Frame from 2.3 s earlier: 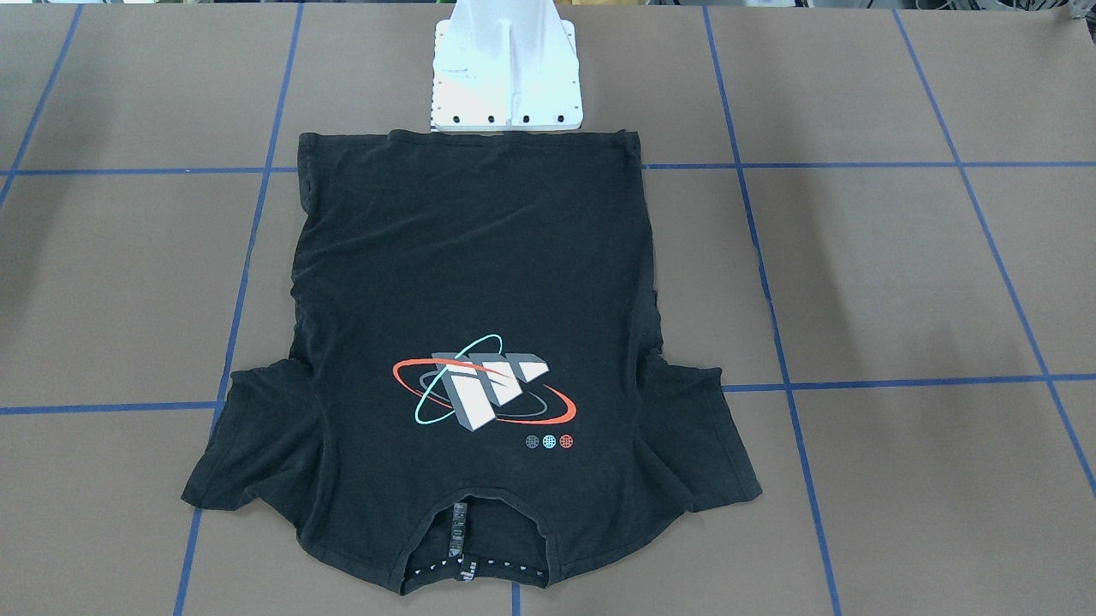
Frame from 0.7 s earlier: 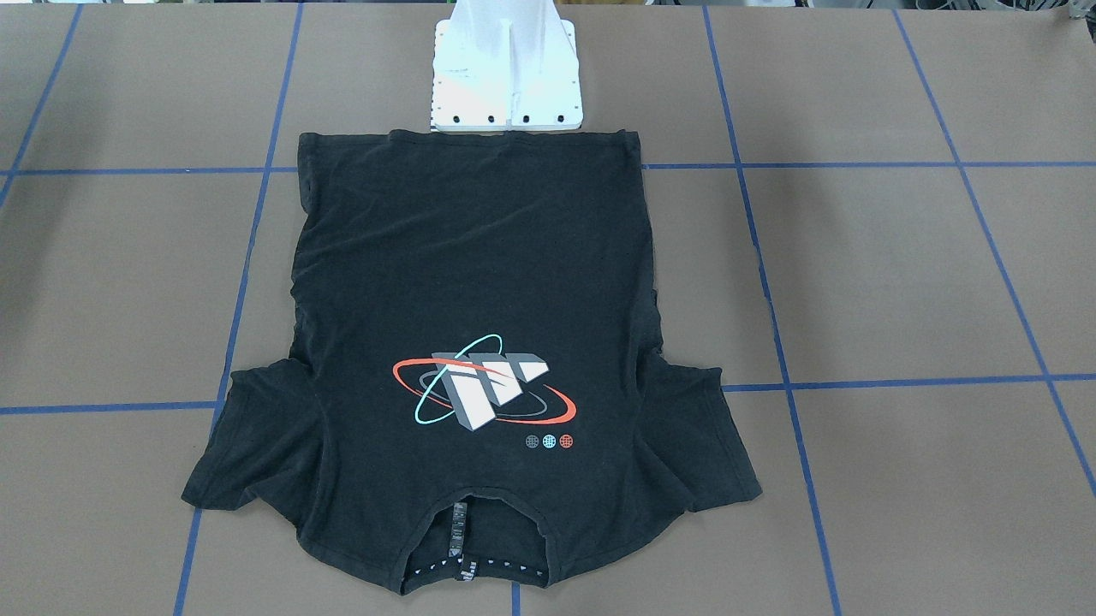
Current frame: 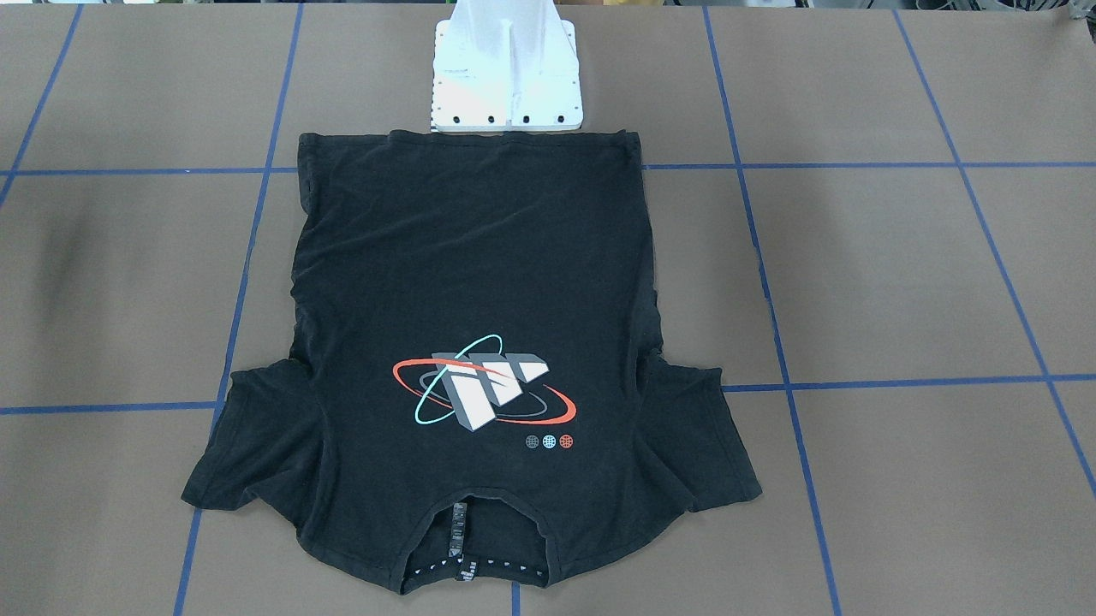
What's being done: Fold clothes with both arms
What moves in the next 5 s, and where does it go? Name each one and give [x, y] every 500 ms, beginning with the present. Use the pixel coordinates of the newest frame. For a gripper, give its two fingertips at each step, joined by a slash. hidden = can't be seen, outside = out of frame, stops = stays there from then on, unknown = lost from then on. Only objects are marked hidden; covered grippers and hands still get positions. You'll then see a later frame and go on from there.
robot's left gripper: outside outside/[1094, 266] outside/[1086, 266] stops
robot's right gripper: outside [109, 439]/[29, 461] [233, 505]/[164, 522] [214, 519]/[152, 531] [205, 511]/[147, 519] [205, 498]/[166, 503] [207, 496]/[184, 500] [193, 492]/[192, 492] [205, 463]/[204, 464] [345, 447]/[344, 447] [396, 475]/[396, 475]

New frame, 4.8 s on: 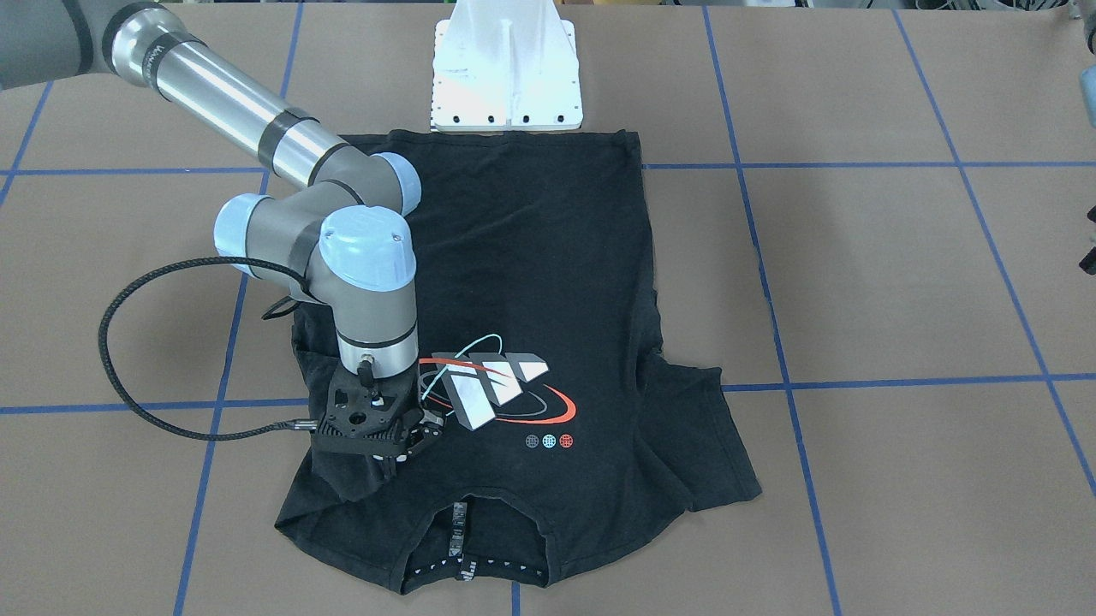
robot's left gripper: outside/[1085, 274] outside/[1086, 274] outside/[1074, 304] [1066, 433]/[979, 393] [932, 506]/[851, 478] [831, 517]/[760, 505] [786, 499]/[727, 498] [778, 494]/[734, 493] [756, 491]/[737, 490] [744, 491]/[742, 491] [728, 483]/[726, 483]
robot's right gripper: [392, 468]/[391, 468] [403, 477]/[387, 475] [418, 490]/[354, 486] [340, 456]/[255, 463] [161, 388]/[70, 403] outside outside stops

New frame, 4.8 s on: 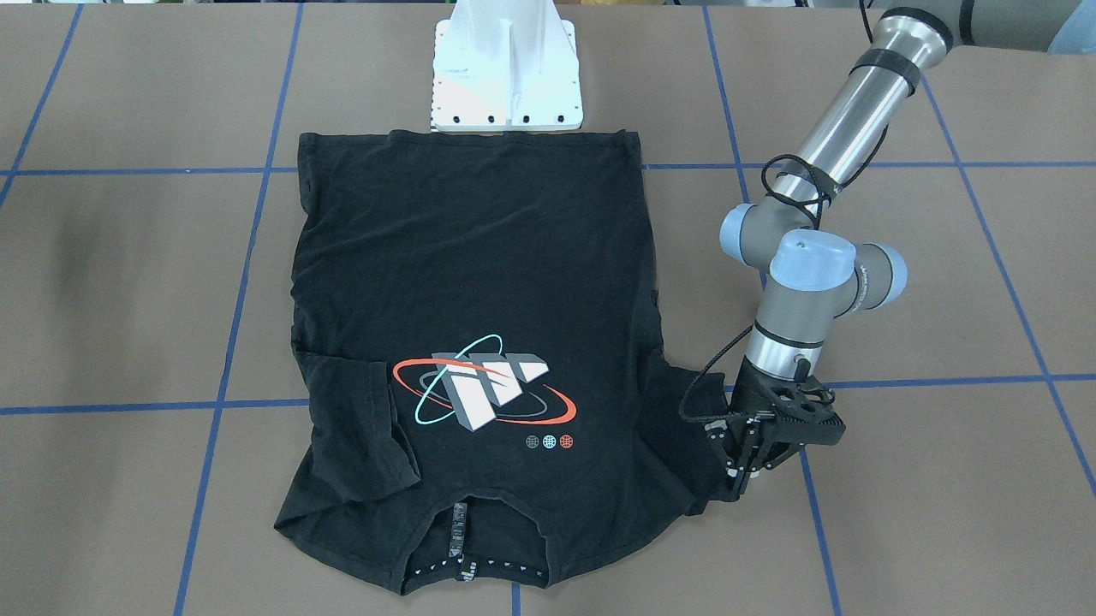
robot's left gripper: [735, 489]/[733, 489] [718, 470]/[716, 470] [677, 454]/[675, 454] [602, 433]/[600, 433] [557, 422]/[555, 422] [546, 434]/[543, 434] [566, 419]/[516, 417] [638, 322]/[575, 308] [673, 257]/[613, 239] [664, 200]/[612, 186] [659, 154]/[612, 144]
robot's right gripper: outside outside outside outside outside outside outside [53, 287]/outside [191, 216]/[121, 220] [284, 163]/[222, 162] [318, 131]/[261, 131]

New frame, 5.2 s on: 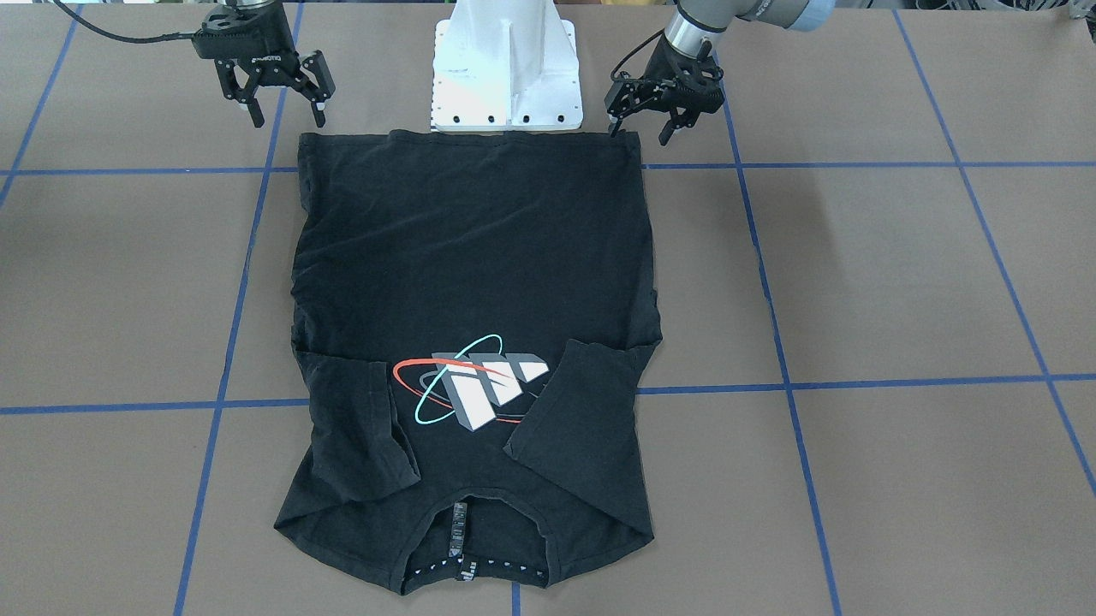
robot's left gripper: [658, 143]/[612, 135] [650, 131]/[610, 125] [641, 133]/[615, 130] [636, 135]/[621, 133] [640, 138]/[622, 136] [637, 139]/[625, 138] stops
robot's right gripper: [321, 126]/[265, 127] [325, 119]/[268, 121] [325, 119]/[269, 120] [325, 119]/[269, 121] [325, 118]/[269, 120] [325, 118]/[269, 120] [325, 119]/[269, 120] [327, 122]/[272, 123] [337, 116]/[286, 116] [329, 126]/[291, 125] [321, 134]/[286, 133]

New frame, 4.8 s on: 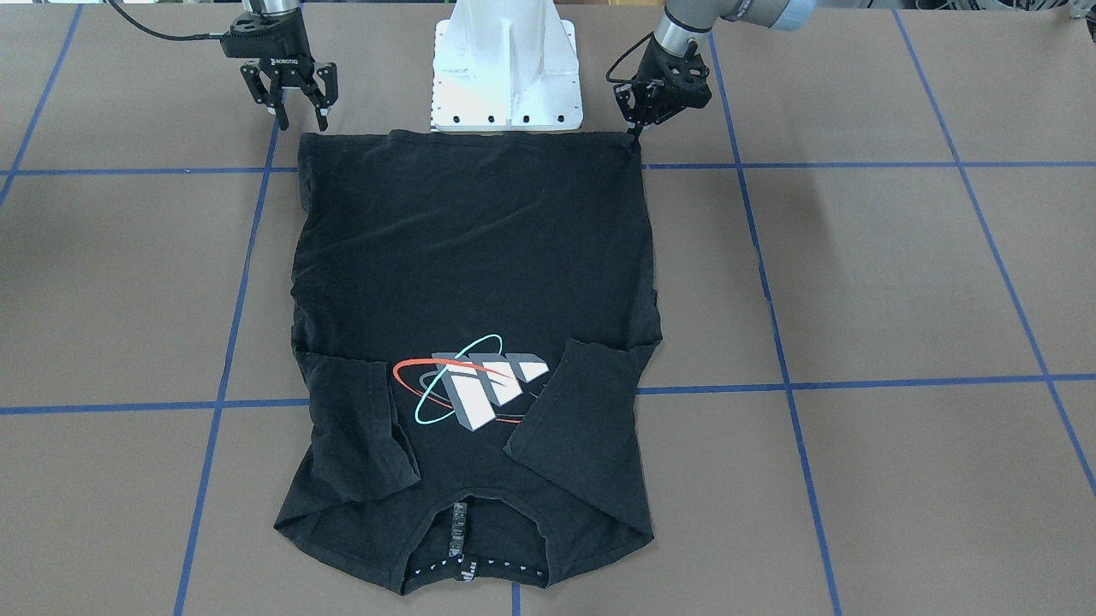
black printed T-shirt: [473, 356] [473, 356] [473, 356] [473, 356] [473, 356] [472, 349] [472, 337] [471, 325] [472, 263] [473, 243] [473, 266]
robot's left gripper: [630, 141]/[630, 141] [630, 142]/[630, 142] [630, 142]/[630, 142] [630, 143]/[630, 143] [630, 143]/[630, 143] [630, 144]/[630, 144] [625, 131]/[625, 131] [624, 73]/[624, 73] [625, 5]/[625, 5] [625, 14]/[625, 14] [630, 121]/[630, 121]
robot's right gripper: [324, 131]/[287, 130] [319, 137]/[285, 136] [318, 139]/[288, 138] [328, 138]/[301, 137] [322, 142]/[305, 142] [313, 144]/[312, 144] [321, 128]/[320, 128] [315, 79]/[314, 79] [330, 0]/[328, 1] [331, 3]/[330, 3] [307, 53]/[306, 54]

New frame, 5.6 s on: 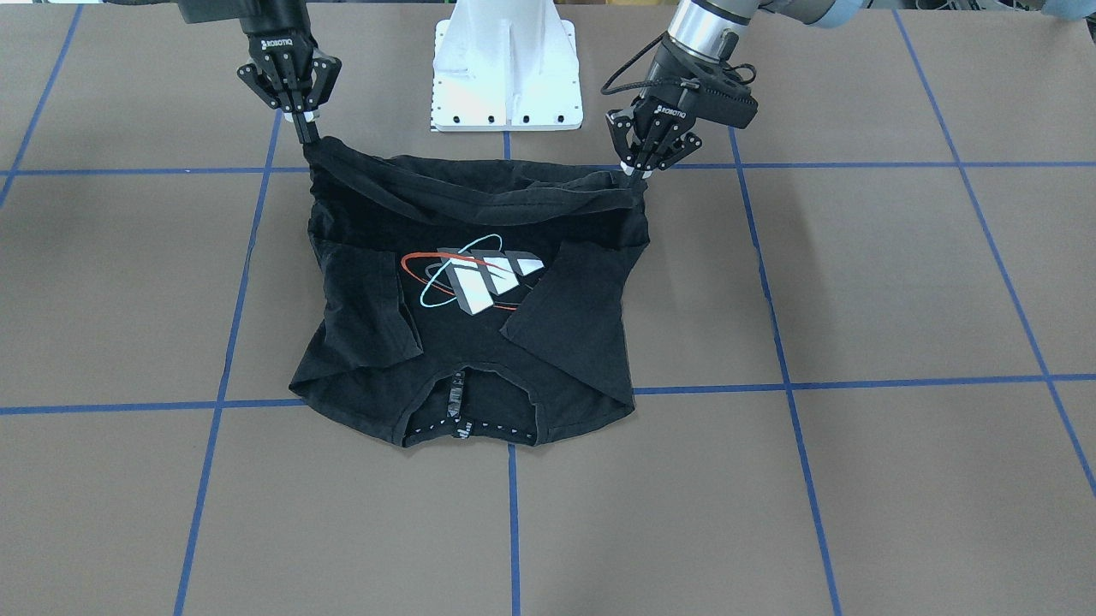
black printed T-shirt: [473, 294] [475, 304] [477, 314] [479, 323] [480, 330] [481, 336] [481, 340] stops
robot's left gripper: [625, 194]/[625, 194] [638, 232]/[638, 232] [648, 297]/[648, 297] [664, 351]/[664, 351] [667, 400]/[667, 400] [679, 437]/[679, 437] [684, 446]/[684, 446] [677, 443]/[658, 440] [712, 383]/[653, 361] [726, 335]/[667, 315] [693, 285]/[644, 263]
robot's right gripper: [311, 145]/[310, 145] [304, 208]/[303, 208] [311, 282]/[309, 282] [310, 362]/[308, 361] [287, 417]/[286, 416] [267, 437]/[265, 436] [261, 440]/[259, 439] [281, 439]/[259, 434] [291, 411]/[219, 407] [288, 391]/[210, 388] [294, 385]/[214, 383]

